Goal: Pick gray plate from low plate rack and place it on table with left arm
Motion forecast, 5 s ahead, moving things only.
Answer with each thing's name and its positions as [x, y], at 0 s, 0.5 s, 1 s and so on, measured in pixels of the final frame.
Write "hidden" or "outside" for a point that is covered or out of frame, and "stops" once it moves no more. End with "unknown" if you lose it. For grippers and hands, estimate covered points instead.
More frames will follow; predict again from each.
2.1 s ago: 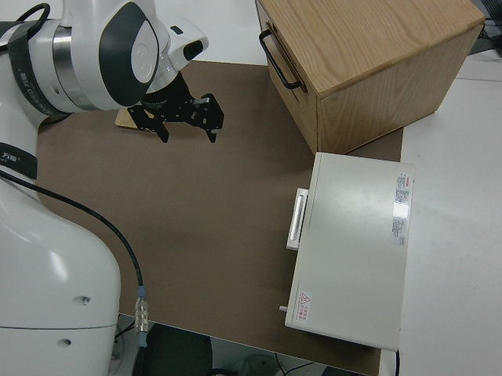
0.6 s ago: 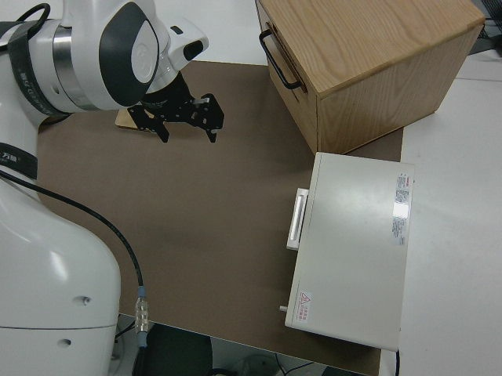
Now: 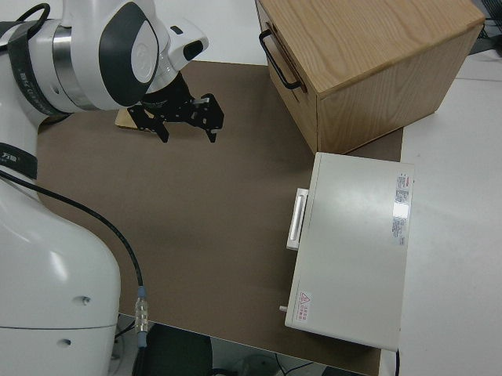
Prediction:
gray plate: hidden hidden hidden [26, 176] [34, 180] [41, 183] [44, 185] [46, 187] stops

